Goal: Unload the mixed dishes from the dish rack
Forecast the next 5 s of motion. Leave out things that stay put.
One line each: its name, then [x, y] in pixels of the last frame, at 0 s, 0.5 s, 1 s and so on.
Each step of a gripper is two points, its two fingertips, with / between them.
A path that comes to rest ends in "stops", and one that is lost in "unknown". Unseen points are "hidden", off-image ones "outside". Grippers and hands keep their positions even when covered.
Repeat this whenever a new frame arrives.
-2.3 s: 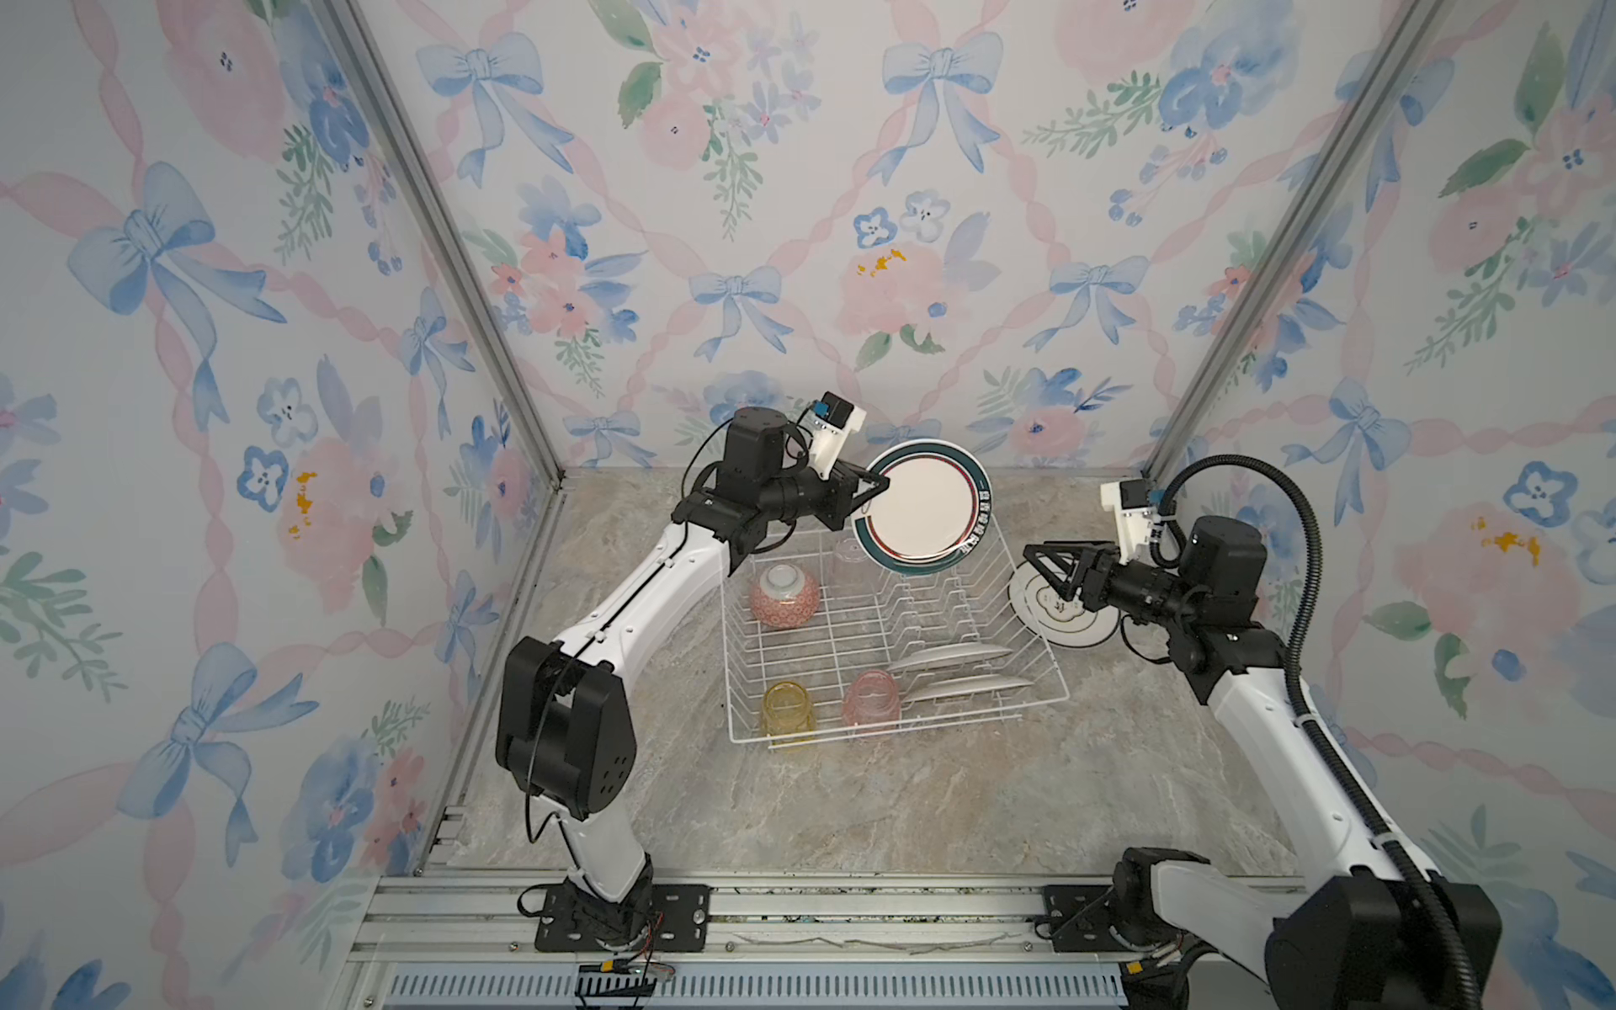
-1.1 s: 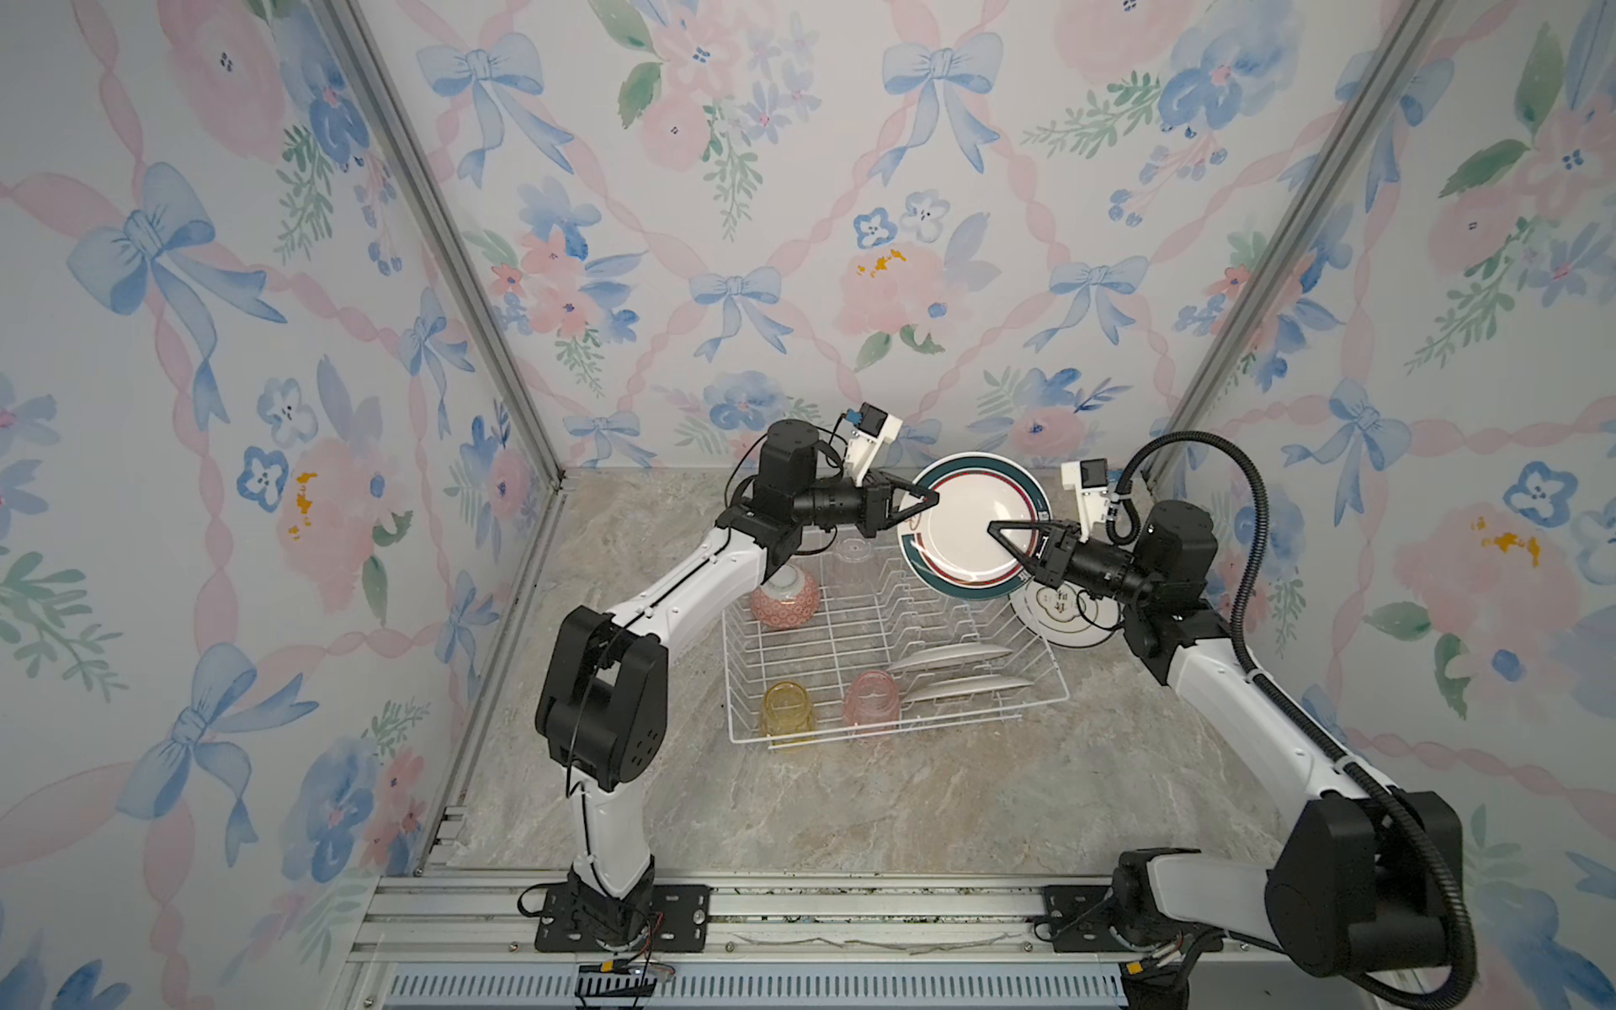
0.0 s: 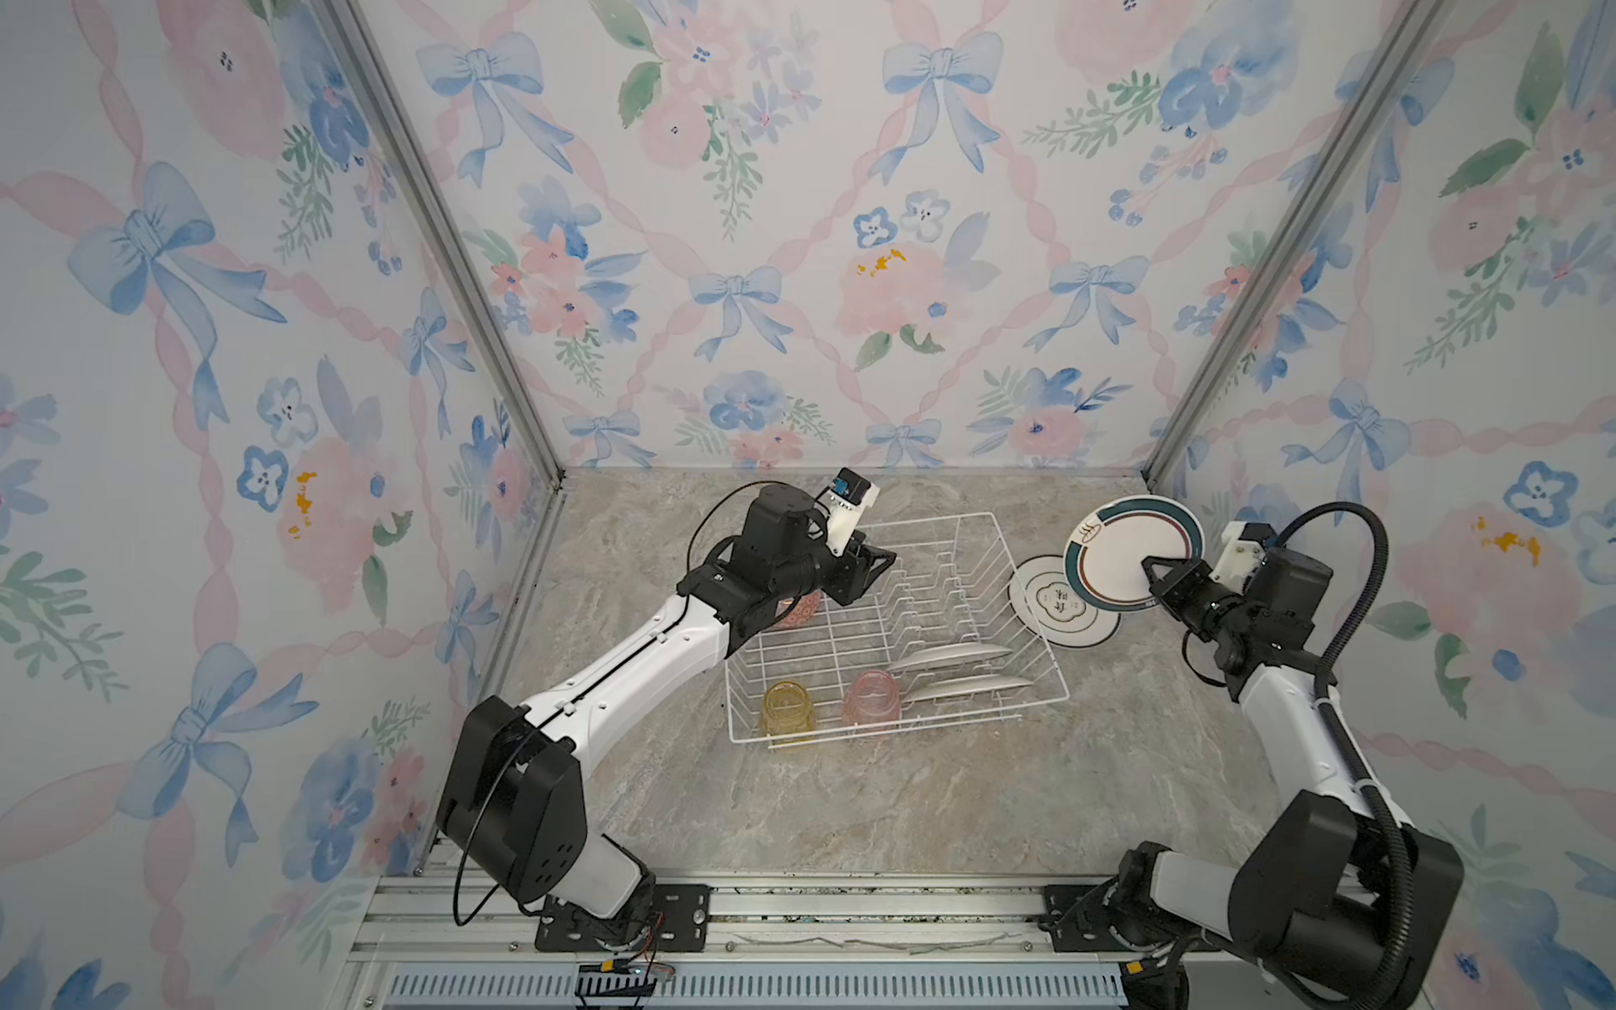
green-rimmed plate: [1134, 550] [1102, 591] [1084, 594] [1078, 597] [1078, 604] [1073, 606] stops
robot's left gripper: [866, 539]/[891, 557] [863, 541]/[888, 558] [868, 541]/[892, 558] [870, 543]/[894, 560] [871, 543]/[894, 560] [869, 548]/[893, 565] [869, 550]/[892, 568] [867, 555]/[891, 574] [893, 586]/[917, 612] [947, 628]/[959, 658] [946, 641]/[952, 660]
robot's right gripper: [1146, 561]/[1149, 564] [1113, 601]/[1115, 604] [1089, 602]/[1090, 606] [1079, 604]/[1083, 616] [1093, 598]/[1110, 619] [1087, 616]/[1113, 635] [1075, 625]/[1104, 644] [1070, 619]/[1104, 640] [1092, 616]/[1126, 640] [1111, 575]/[1147, 599] [1115, 568]/[1153, 592]

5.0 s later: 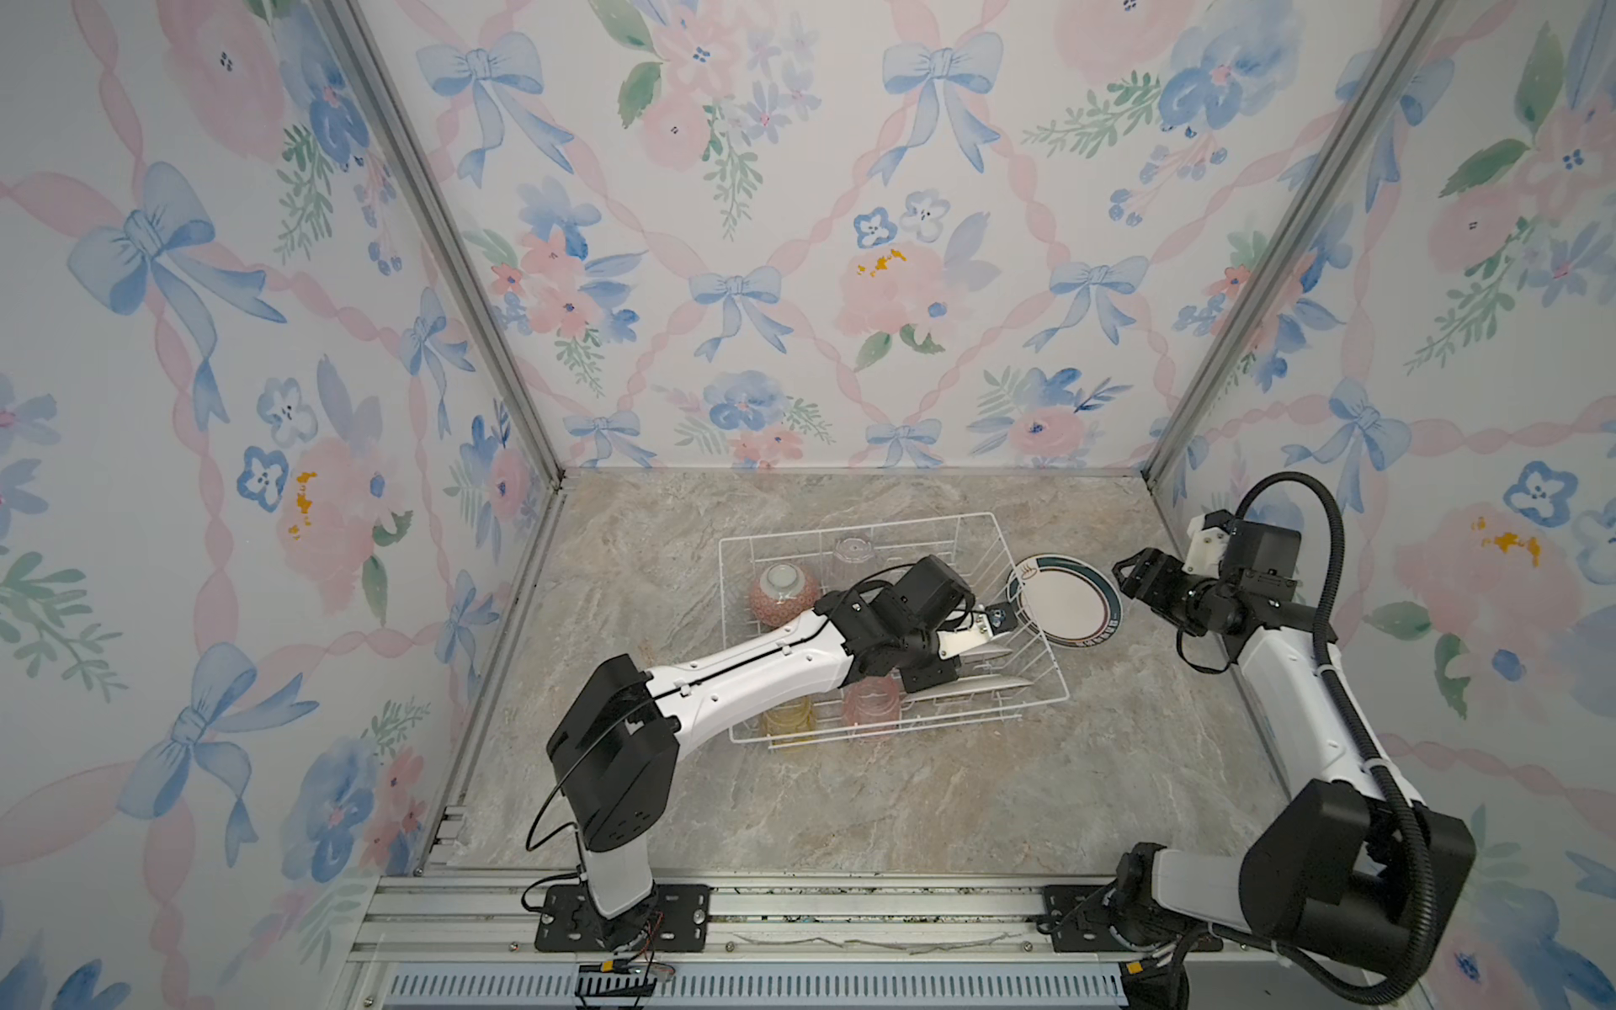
white plate with black motif: [949, 654] [952, 650] [956, 645] [949, 624] [932, 577] [925, 531] [943, 530] [968, 535] [975, 538] [1017, 521] [1081, 539]
robot's left gripper: [946, 641]/[952, 660] [950, 636]/[953, 647] [951, 619]/[951, 621] [949, 613]/[950, 614] [912, 536]/[913, 538] [903, 507]/[905, 508] [912, 498]/[913, 499] [932, 511]/[933, 512] [942, 514]/[943, 515] [929, 512]/[944, 527] [889, 535]/[913, 557]
robot's right gripper: [1115, 568]/[1153, 592] [1113, 569]/[1151, 593] [1111, 570]/[1148, 594] [1110, 570]/[1147, 594] [1100, 560]/[1134, 580] [1052, 547]/[1078, 552] [1004, 561]/[1022, 557] [989, 552]/[1002, 546] [992, 540]/[994, 539] [1005, 534]/[1007, 534] [1106, 537]/[1109, 540]

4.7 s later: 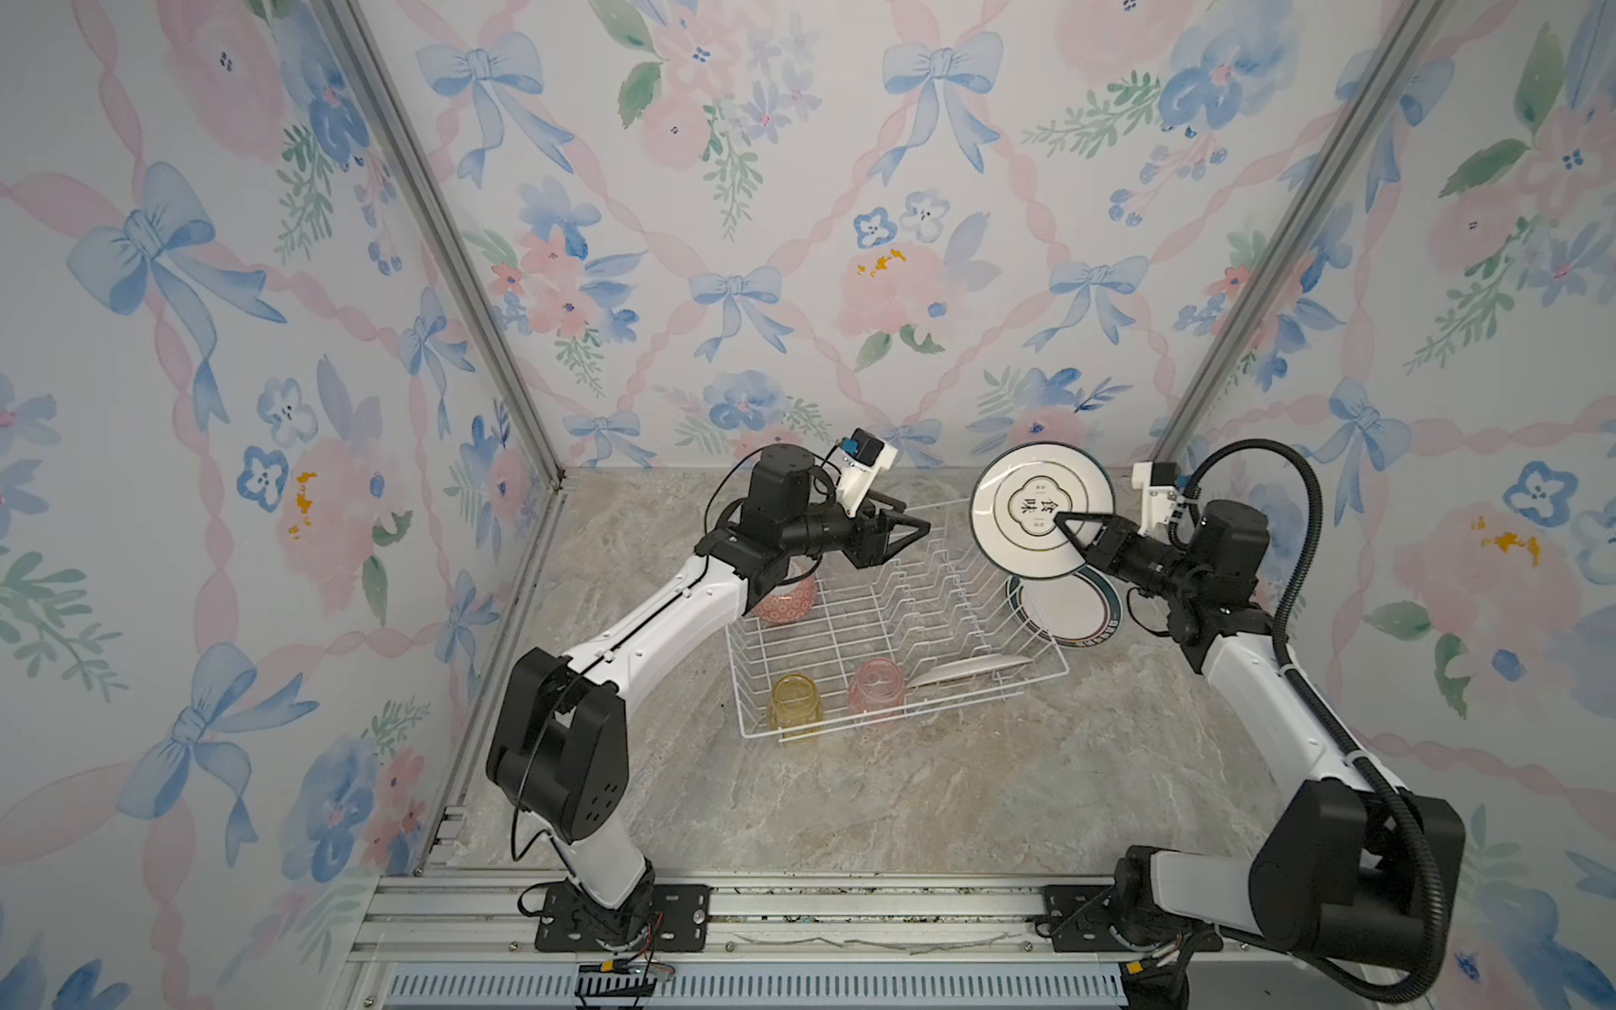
white plate with black motif: [1043, 510] [1106, 558] [1088, 580] [1078, 591] [1076, 597] stops
robot's left gripper: [906, 510]/[926, 528] [876, 548]/[902, 569] [875, 549]/[901, 570] [878, 550]/[903, 570] [880, 552]/[905, 573] [880, 552]/[905, 573] [879, 552]/[904, 573] [878, 554]/[903, 575] [922, 608]/[943, 641] [965, 630]/[978, 668] [980, 654]/[985, 680]
robot's right gripper: [1057, 517]/[1059, 518] [1120, 568]/[1123, 571] [1098, 598]/[1100, 602] [1086, 598]/[1088, 602] [1084, 609]/[1096, 625] [1092, 612]/[1115, 630] [1086, 627]/[1115, 645] [1077, 620]/[1110, 635] [1120, 616]/[1154, 639] [1120, 576]/[1157, 598] [1128, 568]/[1166, 589]

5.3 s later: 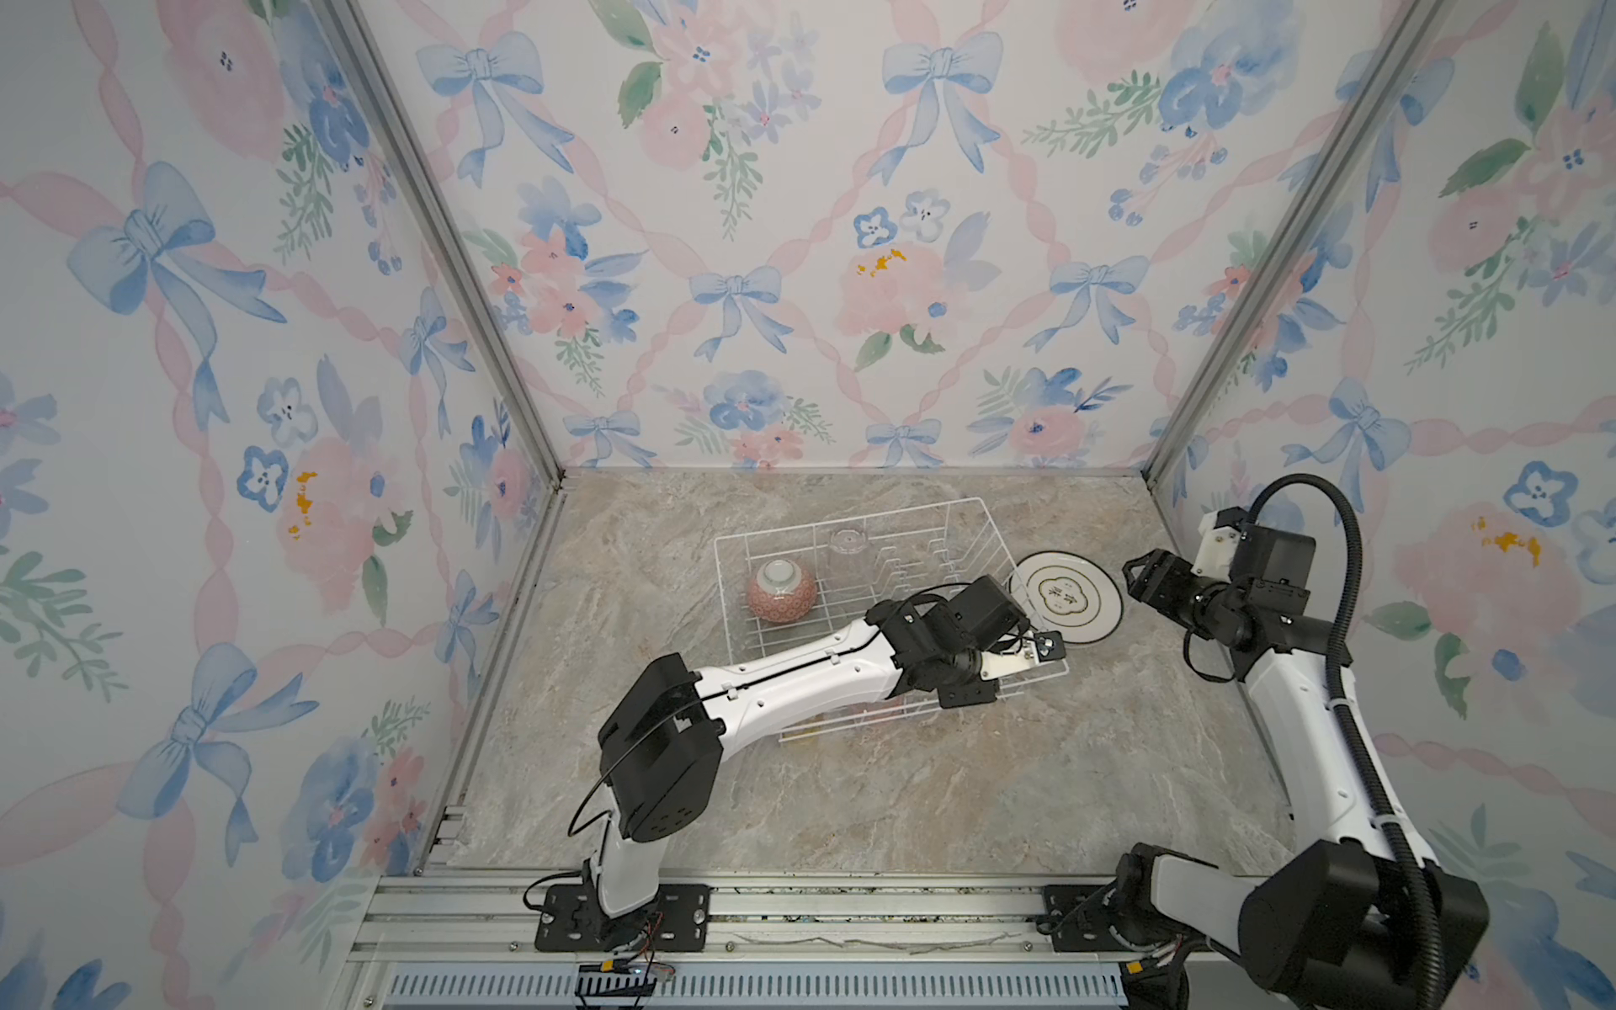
orange sunburst plate: hidden hidden [977, 659] [964, 612] [948, 555] [954, 551] [970, 540] [982, 532] [1015, 529] [1096, 526] [1133, 547]
robot's left gripper: [982, 662]/[985, 675] [983, 650]/[984, 659] [974, 634]/[974, 635] [964, 612]/[964, 613] [929, 508]/[930, 509] [926, 518]/[928, 519] [941, 506]/[942, 507] [946, 504]/[947, 504] [932, 505]/[950, 522] [884, 494]/[912, 517] [843, 530]/[874, 550]
robot's right gripper: [1125, 567]/[1163, 588] [1123, 570]/[1160, 591] [1122, 569]/[1158, 590] [1117, 567]/[1152, 587] [1076, 557]/[1101, 567] [1016, 556]/[1030, 553] [998, 552]/[1008, 549] [993, 543]/[994, 543] [998, 542]/[998, 542] [1090, 529]/[1092, 530] [1142, 559]/[1144, 562]

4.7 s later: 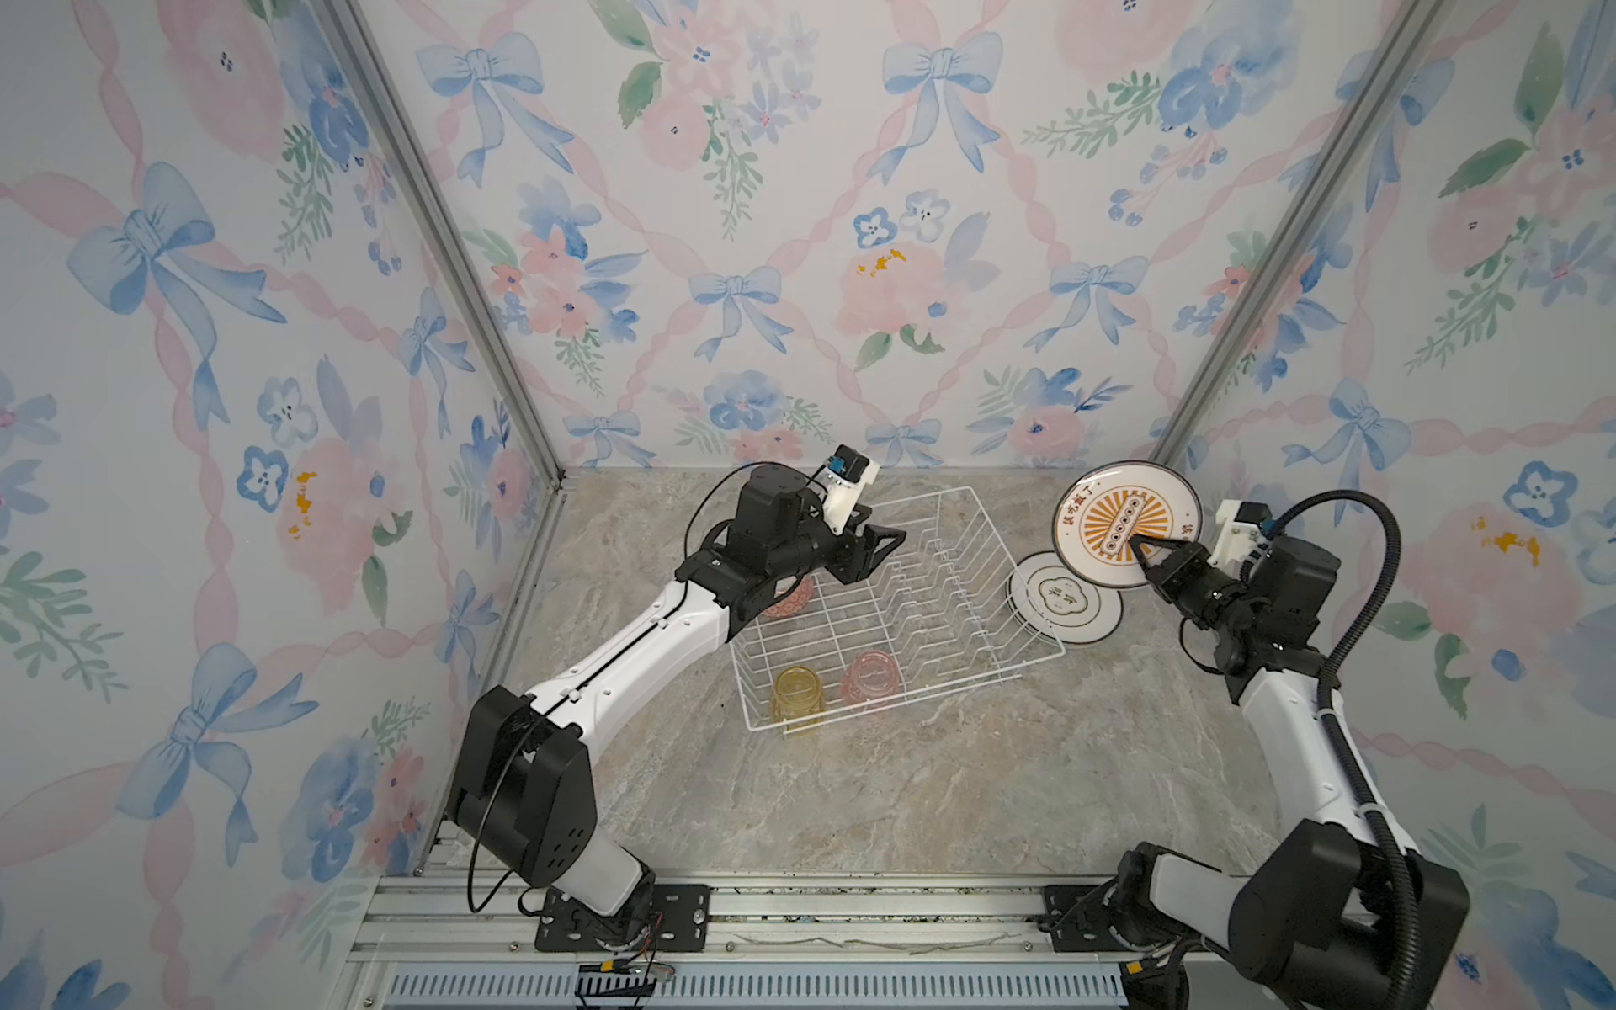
orange sunburst plate: [1129, 525] [1123, 561] [1090, 578] [1073, 583] [1076, 593] stops
robot's left gripper: [871, 514]/[900, 535] [828, 543]/[860, 562] [818, 552]/[851, 570] [817, 551]/[850, 569] [816, 553]/[849, 571] [816, 555]/[849, 574] [815, 560]/[848, 579] [775, 561]/[811, 575] [711, 592]/[733, 595] [722, 616]/[734, 616] [724, 620]/[730, 620]
robot's right gripper: [1134, 539]/[1136, 542] [1131, 576]/[1133, 579] [1101, 592]/[1102, 596] [1076, 597]/[1078, 601] [1076, 598]/[1087, 616] [1079, 613]/[1104, 633] [1081, 620]/[1112, 640] [1090, 613]/[1122, 632] [1042, 579]/[1067, 588] [1021, 585]/[1044, 593] [1010, 583]/[1026, 588]

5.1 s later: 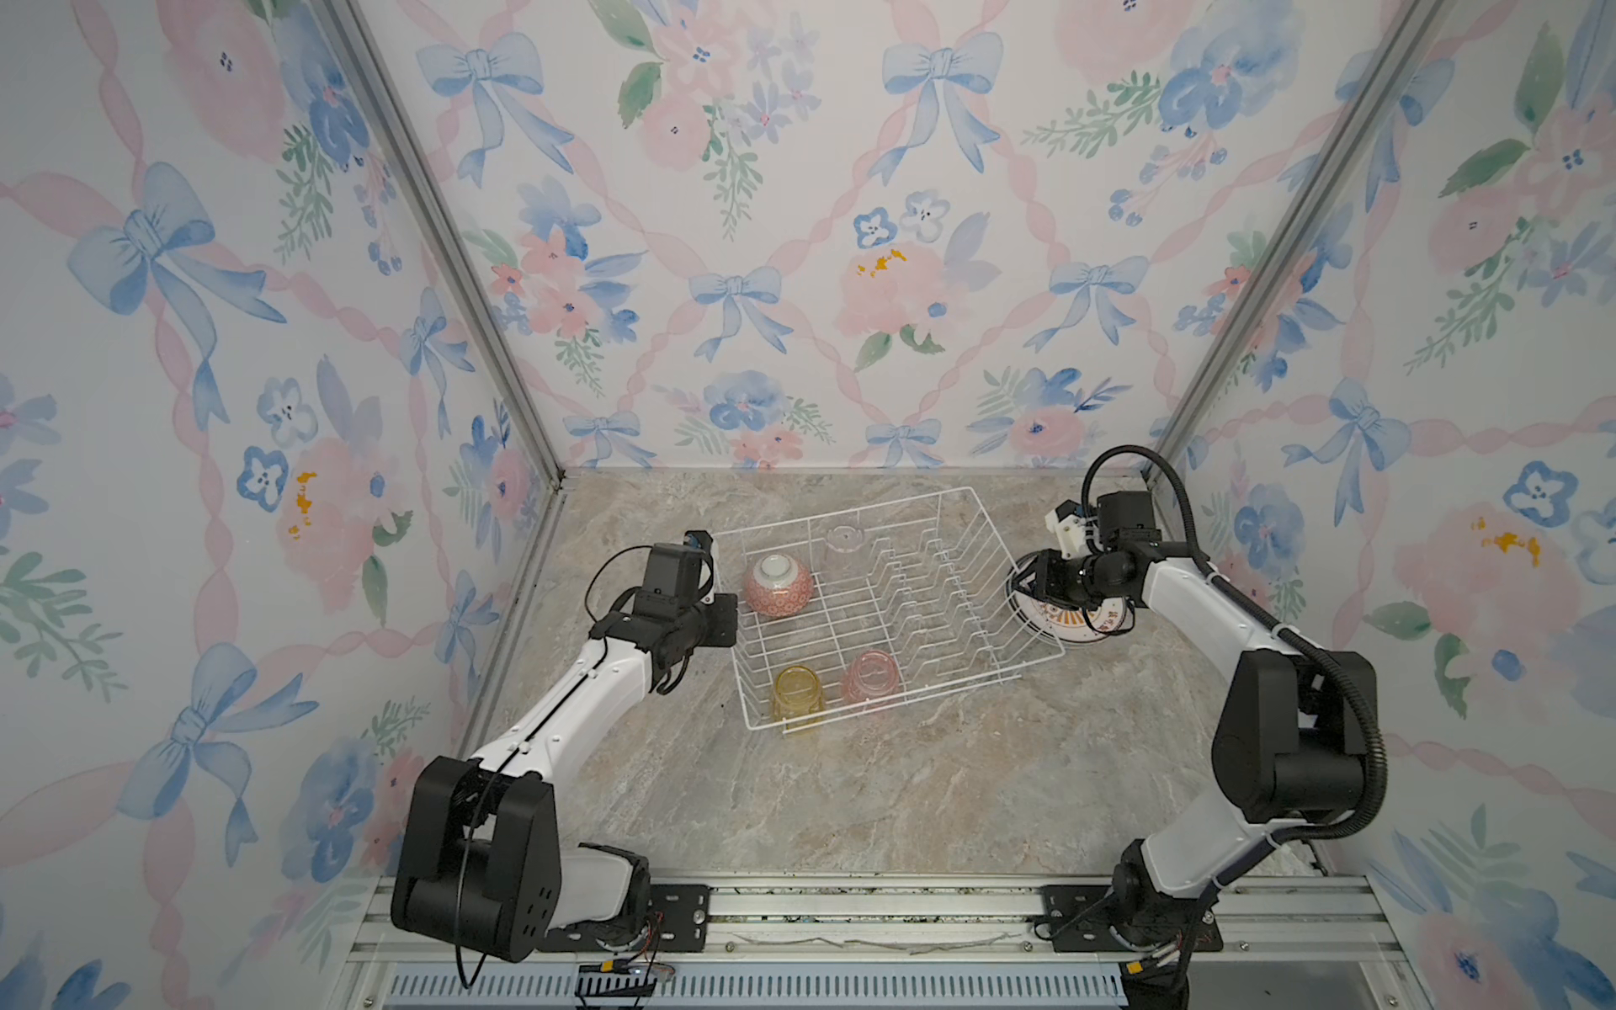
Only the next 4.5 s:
pink patterned bowl: [778, 586] [777, 560] [790, 543] [790, 543] [790, 543] hidden hidden hidden hidden hidden
yellow glass cup: [798, 694] [777, 663] [775, 639] stops
pink glass cup: [871, 674] [853, 655] [851, 641] stops
robot's left gripper: [725, 614]/[726, 614] [722, 577]/[723, 577] [728, 559]/[733, 559] [769, 518]/[808, 531] [830, 511]/[870, 526] [848, 507]/[887, 522] [853, 508]/[891, 521] [854, 510]/[890, 522] [861, 525]/[895, 539] [847, 510]/[887, 526]
robot's right gripper: [1011, 584]/[1024, 589] [1009, 588]/[1012, 588] [1011, 588]/[1017, 590] [1004, 550]/[1043, 559] [1016, 536]/[1056, 546] [1035, 539]/[1074, 551] stops

